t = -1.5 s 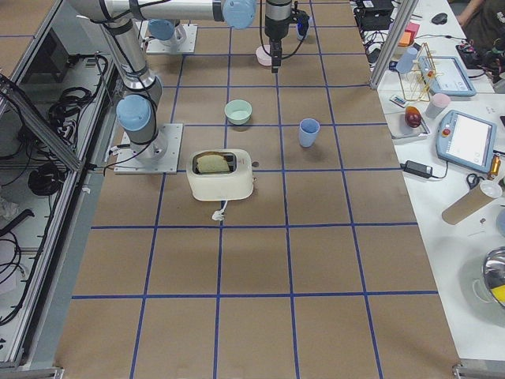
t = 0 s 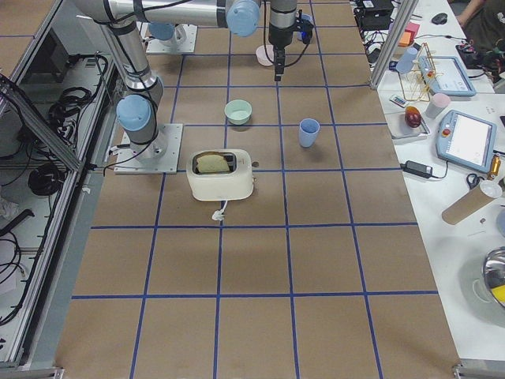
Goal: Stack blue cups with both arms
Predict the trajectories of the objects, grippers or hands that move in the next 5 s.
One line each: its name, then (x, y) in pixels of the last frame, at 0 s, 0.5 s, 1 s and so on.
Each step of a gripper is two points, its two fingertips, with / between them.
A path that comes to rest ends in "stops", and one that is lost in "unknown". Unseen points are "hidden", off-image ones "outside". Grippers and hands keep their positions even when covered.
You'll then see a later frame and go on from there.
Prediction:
blue cup: (309, 133) (309, 133) (309, 133) (309, 132) (309, 128) (310, 124) (310, 119) (311, 108) (306, 96) (295, 77) (285, 59)
blue cup: (303, 28) hidden hidden (303, 29) (300, 36) (297, 44) (293, 53) (283, 71) (281, 76) stops
right gripper: (278, 81)/(278, 73) (294, 105)/(294, 97) (305, 126)/(305, 117) (312, 141)/(310, 132) (312, 136)/(311, 128) (312, 130)/(311, 124) (313, 124)/(312, 120) (313, 114)/(313, 109) (308, 101)/(307, 96) (297, 81)/(296, 77) (286, 62)/(285, 58)
left gripper: outside (303, 20)/(303, 15) (302, 24)/(303, 19) (301, 31)/(302, 25) (299, 37)/(300, 32) (297, 43)/(297, 39) (293, 51)/(293, 47) (283, 68)/(283, 64) (280, 71)/(280, 67) outside outside

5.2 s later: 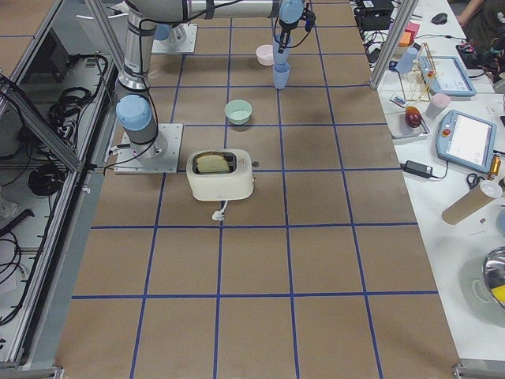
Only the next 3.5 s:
blue cup: (280, 51) (278, 52) (278, 55) (279, 60) (280, 65) stops
right gripper: (281, 53)/(280, 49) (278, 55)/(278, 51) (278, 58)/(278, 54) (282, 60)/(282, 55) (286, 62)/(286, 56) (285, 67)/(285, 60) (282, 73)/(281, 65) (278, 78)/(278, 71)

